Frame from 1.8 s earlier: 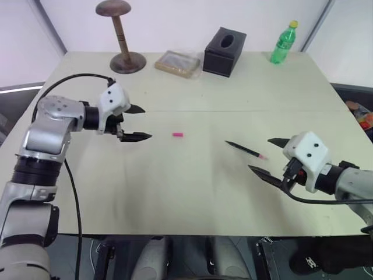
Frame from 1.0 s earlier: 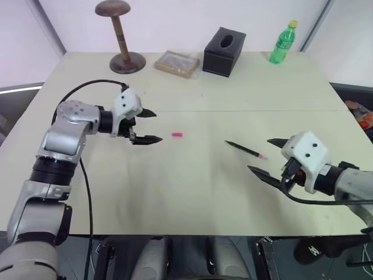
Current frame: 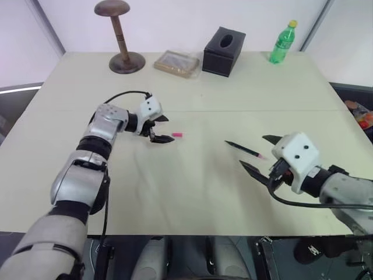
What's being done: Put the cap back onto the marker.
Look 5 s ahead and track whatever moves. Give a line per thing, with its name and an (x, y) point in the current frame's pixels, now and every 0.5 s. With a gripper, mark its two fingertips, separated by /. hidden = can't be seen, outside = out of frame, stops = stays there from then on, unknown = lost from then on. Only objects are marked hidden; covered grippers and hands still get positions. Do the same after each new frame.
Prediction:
pink marker cap: (178, 135) (178, 135) (178, 135) (179, 134) (184, 127) (183, 122) (177, 123) (181, 123) (186, 125) (193, 129) (201, 136)
black marker with pink end: (247, 150) (247, 150) (247, 150) (247, 150) (247, 150) (247, 150) (247, 150) (247, 150) (249, 151) (254, 153) (249, 148)
left gripper: (169, 120)/(175, 139) (175, 126)/(181, 145) (176, 131)/(179, 141) (177, 133)/(179, 137) (182, 125)/(184, 129) (182, 120)/(183, 125) (176, 121)/(177, 126) (179, 121)/(181, 126) (185, 123)/(186, 128) (192, 127)/(192, 132) (201, 133)/(200, 138)
right gripper: (262, 136)/(239, 160) (265, 144)/(240, 165) (268, 143)/(242, 164) (269, 141)/(243, 162) (266, 131)/(246, 152) (258, 129)/(245, 146) (246, 139)/(237, 152) (246, 146)/(242, 152) (249, 149)/(247, 153) (255, 150)/(252, 155) (251, 145)/(248, 151)

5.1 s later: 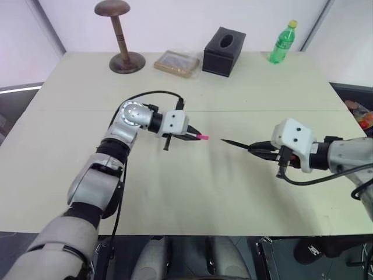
pink marker cap: (202, 137) (210, 135) (209, 136) (209, 138) (210, 137) (211, 138) (212, 139) (212, 140) (211, 140) stops
black marker with pink end: (248, 148) (241, 148) (242, 148) (242, 145) (241, 146) (240, 146) (238, 146) (236, 145) (235, 145) (233, 143) (231, 143)
left gripper: (202, 134)/(201, 139) (209, 133)/(209, 138) (208, 134)/(207, 138) (209, 135)/(207, 140) (209, 134)/(208, 139) (211, 136)/(210, 141) (212, 137)/(211, 142) (211, 137)/(210, 142) stops
right gripper: (249, 145)/(247, 151) (242, 146)/(241, 152) (244, 145)/(242, 151) (244, 142)/(242, 148) (243, 144)/(242, 149) (242, 144)/(240, 149) (240, 143)/(238, 149) (239, 143)/(237, 148) (237, 142)/(235, 148) (236, 141)/(234, 146) (234, 141)/(232, 146)

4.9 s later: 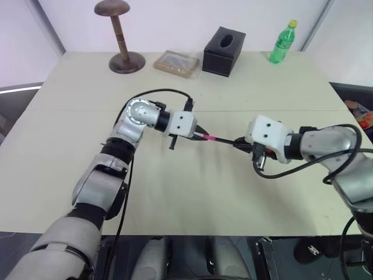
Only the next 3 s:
pink marker cap: (209, 138) (209, 139) (236, 131) (263, 124) (294, 136) (300, 145) (295, 147)
black marker with pink end: (231, 142) (230, 144) (254, 141) (278, 139) (303, 153) (307, 163) (300, 167)
left gripper: (209, 135)/(208, 140) (209, 136)/(207, 142) (206, 126)/(205, 141) (203, 115)/(203, 140) (200, 116)/(202, 141) (199, 120)/(201, 146) (204, 123)/(204, 150)
right gripper: (234, 141)/(233, 146) (233, 142)/(231, 147) (257, 141)/(254, 145) (280, 139)/(277, 143) (306, 154)/(302, 157) (310, 163)/(305, 165) (316, 156)/(297, 158)

